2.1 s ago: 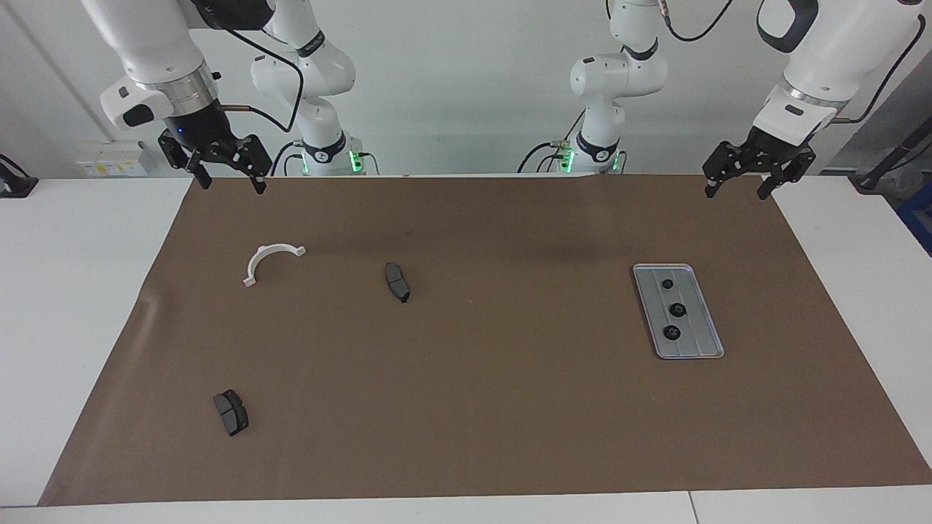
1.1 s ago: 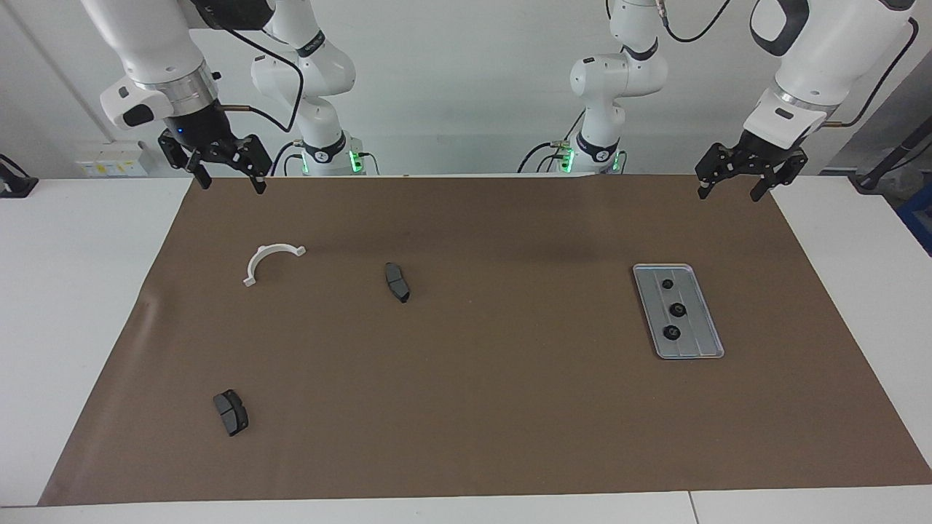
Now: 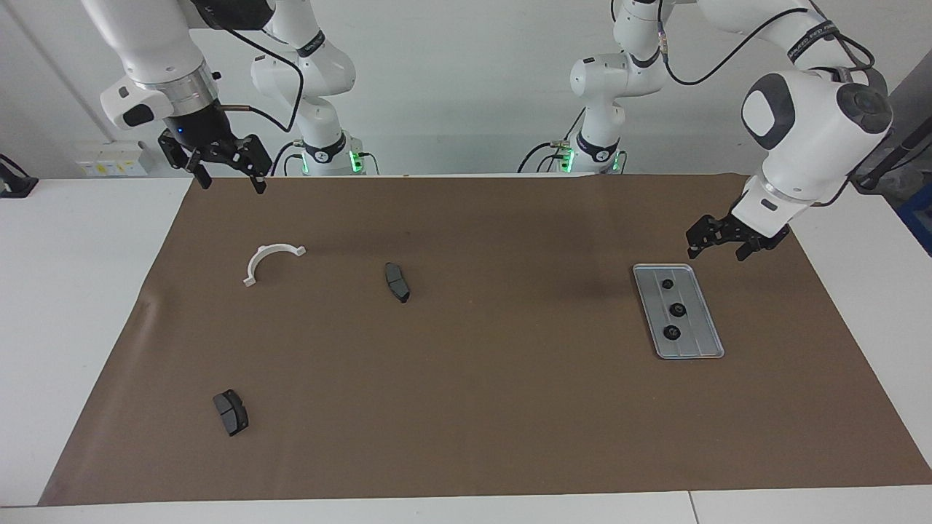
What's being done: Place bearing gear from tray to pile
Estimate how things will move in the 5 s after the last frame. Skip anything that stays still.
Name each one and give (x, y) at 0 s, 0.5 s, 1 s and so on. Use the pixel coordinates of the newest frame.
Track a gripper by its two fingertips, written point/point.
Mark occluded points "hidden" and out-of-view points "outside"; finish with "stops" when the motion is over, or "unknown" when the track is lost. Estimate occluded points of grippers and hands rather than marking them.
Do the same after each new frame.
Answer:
robot's left gripper: (694, 256)/(739, 257) (691, 281)/(734, 281) (679, 302)/(716, 303) (674, 307)/(708, 309) (672, 309)/(703, 311) (670, 313)/(700, 313) (669, 314)/(696, 315) (670, 315)/(691, 315) stops

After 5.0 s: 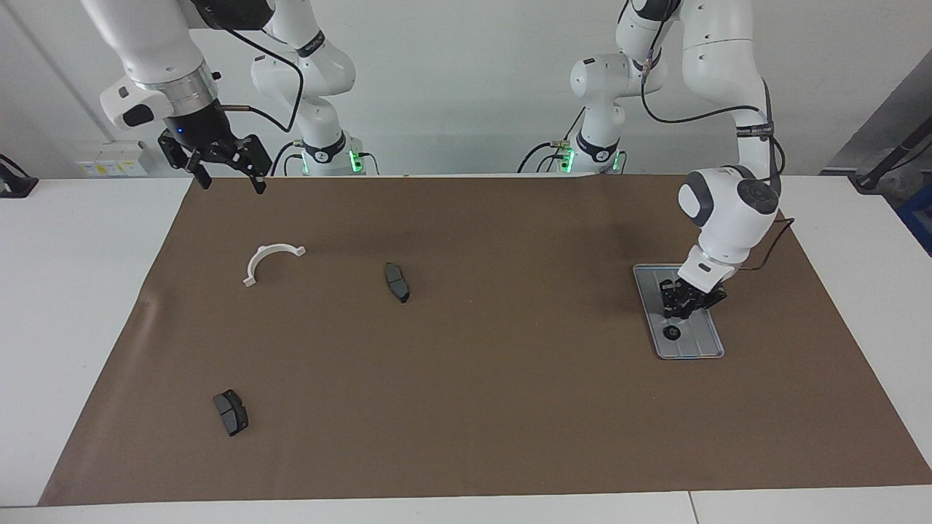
black bearing gear: (677, 309) (665, 311) (614, 309) (532, 300) (508, 303) stops
robot's left gripper: (671, 315)/(685, 315) (682, 315)/(697, 315) (610, 317)/(624, 315) (528, 305)/(542, 302) (504, 306)/(517, 303) (496, 307)/(531, 298) (592, 325)/(629, 317) (667, 327)/(706, 322) (664, 329)/(697, 321) (669, 333)/(696, 322) (666, 337)/(690, 325)
robot's right gripper: (209, 185)/(260, 190) (209, 185)/(260, 190) (209, 185)/(260, 190) (209, 185)/(260, 190) (209, 185)/(260, 190) (209, 185)/(260, 190) (209, 185)/(260, 190) (209, 185)/(260, 190) (209, 185)/(260, 190) (248, 188)/(299, 190) (348, 232)/(396, 230)

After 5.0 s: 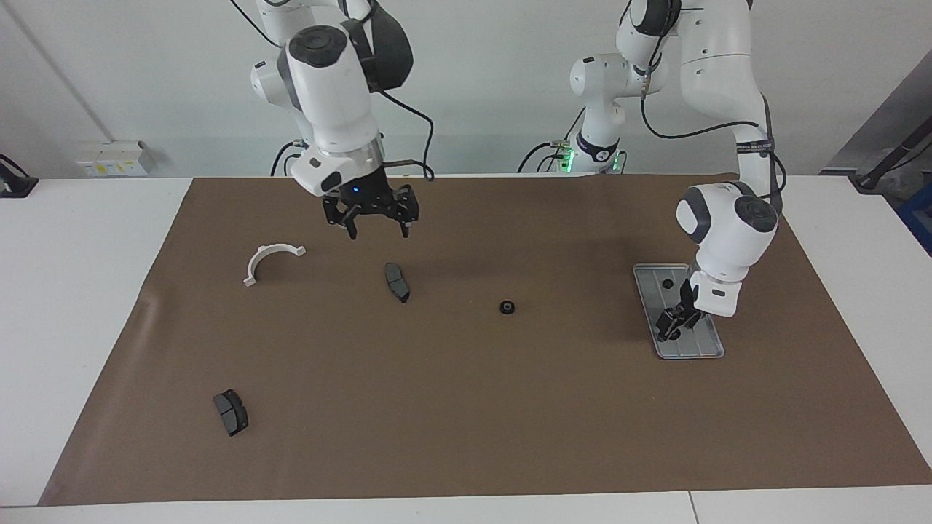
black bearing gear: (507, 307) (507, 307) (507, 307) (507, 307) (507, 307) (507, 307) (507, 307) (506, 307) (504, 306) (458, 303) (389, 299)
black bearing gear: (671, 332) (671, 332) (671, 332) (671, 332) (671, 332) (671, 332) (671, 332) (669, 332) (661, 335) (612, 331) (557, 324)
robot's left gripper: (666, 337)/(690, 325) (661, 339)/(684, 328) (662, 338)/(683, 329) (663, 338)/(683, 329) (665, 338)/(681, 330) (665, 338)/(680, 331) (666, 337)/(678, 331) (668, 336)/(680, 331) (662, 340)/(675, 335) (614, 338)/(627, 332) (557, 328)/(570, 322)
robot's right gripper: (352, 234)/(400, 233) (442, 270)/(485, 267) (473, 289)/(514, 287) (485, 299)/(525, 296) (486, 305)/(524, 301) (486, 307)/(521, 304) (490, 308)/(519, 305) (496, 309)/(514, 307) (497, 309)/(511, 307) (479, 301)/(494, 301) (381, 298)/(399, 297)

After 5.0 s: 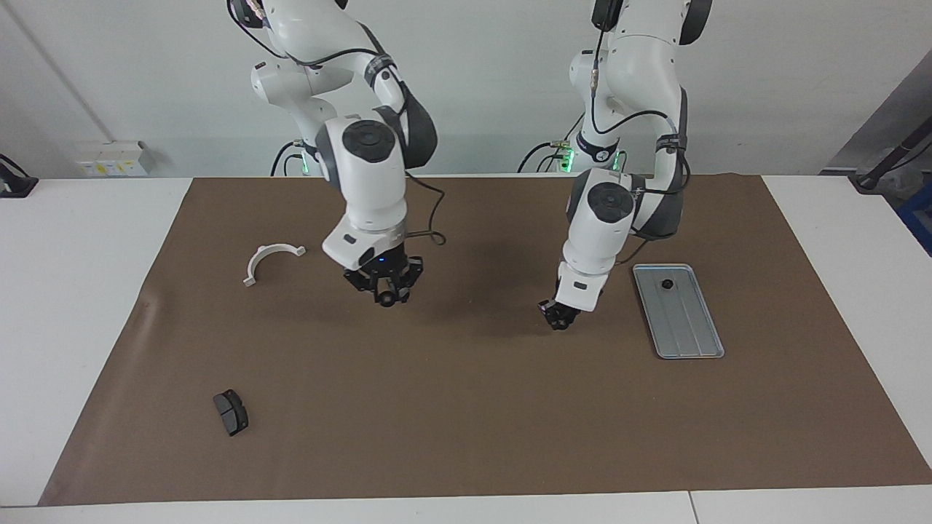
black bearing gear: (386, 298) (305, 324) (284, 339) stops
black bearing gear: (555, 323) (506, 310) (488, 311) (484, 319) stops
robot's left gripper: (554, 327)/(567, 321) (501, 314)/(515, 309) (482, 310)/(500, 305) (484, 312)/(518, 301) (578, 322)/(614, 313) (659, 306)/(698, 307) (677, 287)/(714, 291) (664, 280)/(698, 283) (654, 279)/(685, 281) stops
robot's right gripper: (376, 300)/(393, 298) (293, 325)/(310, 322) (275, 341)/(291, 338) (279, 344)/(295, 341) (266, 344)/(306, 337) (320, 326)/(363, 323) (415, 300)/(458, 297) (462, 312)/(502, 309) (463, 319)/(500, 317) (466, 321)/(492, 319) (473, 321)/(487, 320)

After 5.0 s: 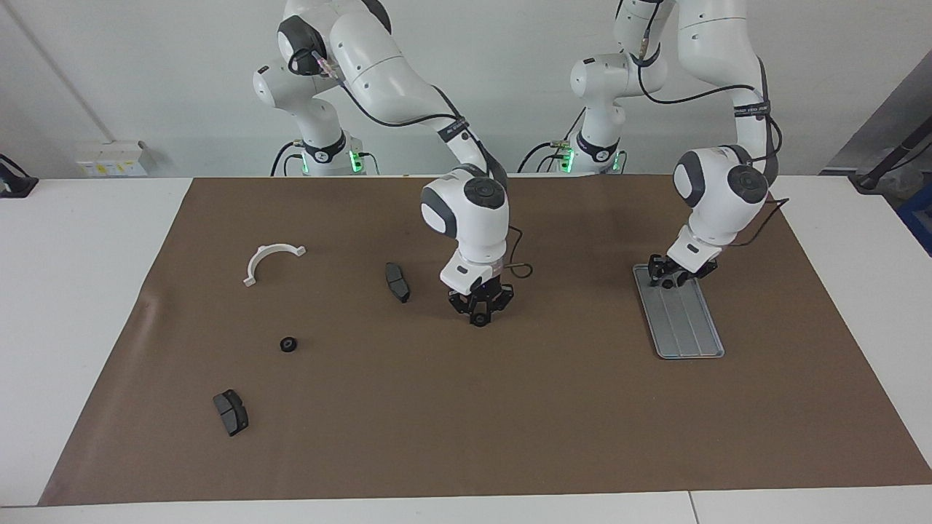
black bearing gear: (481, 319) (453, 317) (382, 310) (324, 302) (300, 294) stops
small black bearing gear: (667, 284) (667, 284) (666, 284) (665, 285) (667, 287) (661, 291) (585, 288) (521, 289) (482, 301) (473, 309) (473, 309)
robot's left gripper: (657, 282)/(680, 282) (659, 285)/(677, 284) (661, 284)/(673, 284) (663, 285)/(673, 284) (666, 287)/(676, 286) (661, 294)/(671, 293) (584, 292)/(593, 290) (514, 289)/(523, 287) (469, 301)/(488, 296) (491, 311)/(526, 300) (608, 302)/(649, 296)
robot's right gripper: (473, 321)/(487, 320) (460, 322)/(475, 321) (367, 309)/(384, 309) (305, 300)/(321, 299) (293, 295)/(307, 294) (281, 295)/(316, 292) (263, 299)/(307, 296) (249, 288)/(298, 286) (283, 280)/(333, 277) (322, 292)/(369, 289) (403, 299)/(447, 297)

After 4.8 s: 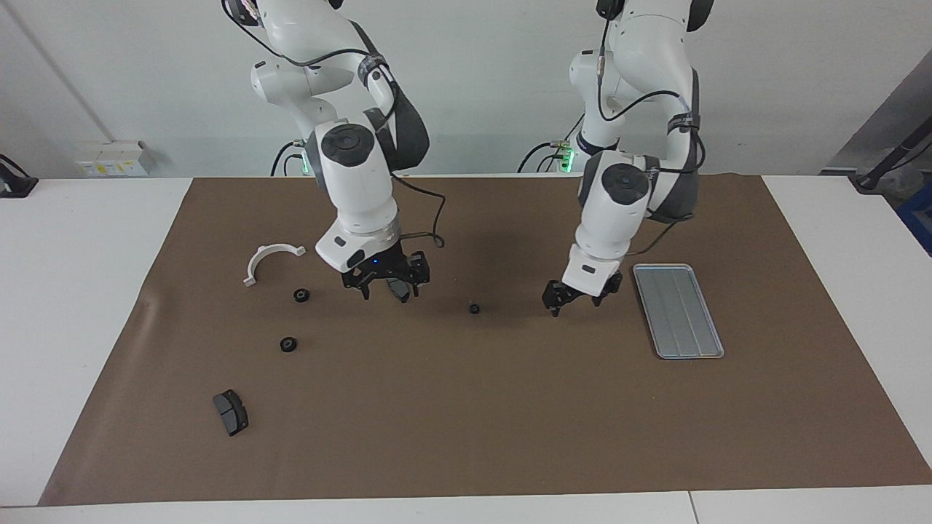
small black bearing gear: (473, 309) (473, 309) (473, 309) (473, 309) (473, 309) (473, 309) (472, 308) (438, 304) (365, 316) (329, 328) (324, 332)
robot's left gripper: (557, 314)/(595, 304) (671, 291)/(713, 289) (714, 226)/(760, 225) (724, 179)/(771, 177) (709, 190)/(757, 190) (707, 193)/(756, 193) (710, 202)/(758, 201) (724, 226)/(773, 225) (726, 227)/(775, 226) (720, 232)/(770, 232) (713, 233)/(763, 234)
robot's right gripper: (370, 296)/(415, 294) (442, 300)/(484, 298) (457, 313)/(496, 310) (453, 313)/(486, 311) (459, 310)/(485, 309) (464, 309)/(484, 308) (469, 309)/(479, 308) (444, 306)/(454, 306) (352, 310)/(364, 310) (320, 328)/(331, 328) (320, 331)/(330, 331)

